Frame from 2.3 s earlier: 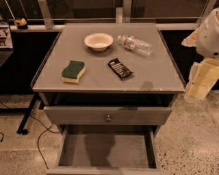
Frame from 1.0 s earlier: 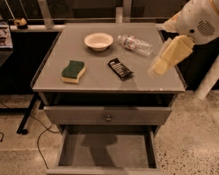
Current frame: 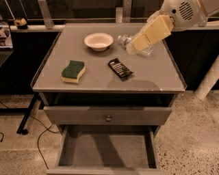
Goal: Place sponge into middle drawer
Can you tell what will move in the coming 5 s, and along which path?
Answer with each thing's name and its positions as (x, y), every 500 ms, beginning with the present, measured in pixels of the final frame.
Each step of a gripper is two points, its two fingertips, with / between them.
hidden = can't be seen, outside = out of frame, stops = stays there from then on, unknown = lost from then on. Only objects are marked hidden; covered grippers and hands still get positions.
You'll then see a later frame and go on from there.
robot gripper: (130, 51)/(149, 23) (112, 52)/(138, 29) (95, 54)/(128, 36) (84, 55)/(121, 41) (88, 56)/(124, 43) (88, 57)/(125, 44) (79, 57)/(117, 44) (70, 57)/(107, 44) (64, 58)/(101, 45) (59, 62)/(97, 49) (54, 67)/(92, 52)

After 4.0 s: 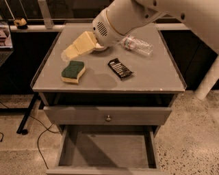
robot gripper: (64, 58)/(101, 45) (59, 62)/(97, 49) (54, 67)/(92, 52) (52, 68)/(90, 53) (55, 67)/(92, 52) (56, 69)/(94, 54) (55, 72)/(93, 57) (55, 76)/(93, 59) (52, 80)/(90, 63) (53, 80)/(91, 63) (55, 81)/(91, 64)

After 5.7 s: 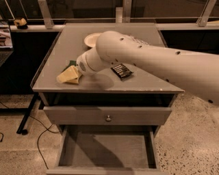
green and yellow sponge: (73, 72) (73, 71) (72, 70) (71, 69) (69, 65) (70, 66) (71, 73) (68, 74) (69, 82) (73, 94) (77, 106)
robot gripper: (59, 80)/(88, 66) (62, 78)/(84, 68) (63, 77)/(81, 68) (62, 76)/(80, 66) (60, 72)/(78, 62) (63, 77)/(78, 61) (68, 86)/(79, 64) (65, 87)/(76, 64) (65, 96)/(78, 72) (67, 109)/(81, 83) (69, 122)/(85, 94)

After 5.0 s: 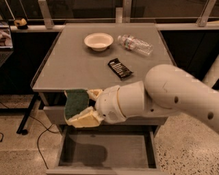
green and yellow sponge: (77, 106) (85, 112) (89, 117) (94, 122) (99, 128) (102, 133) (103, 138) (103, 138) (105, 138) (106, 139) (107, 143)
robot gripper: (69, 122)/(85, 94) (76, 127)/(94, 103) (80, 130)/(98, 108) (84, 134)/(102, 114) (89, 139)/(107, 121) (92, 143)/(111, 127) (93, 147)/(112, 133) (94, 147)/(112, 133) (95, 147)/(113, 134) (97, 148)/(114, 136) (98, 151)/(115, 139)

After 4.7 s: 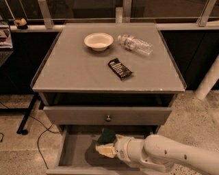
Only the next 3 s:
green and yellow sponge: (106, 140) (107, 144) (107, 146) (107, 148) (106, 149) (105, 150) (104, 152)
robot gripper: (98, 149)/(115, 137) (99, 152)/(115, 140) (99, 153)/(115, 143) (99, 155)/(115, 145) (98, 156)/(115, 145) (96, 157)/(115, 145) (95, 158)/(115, 146)

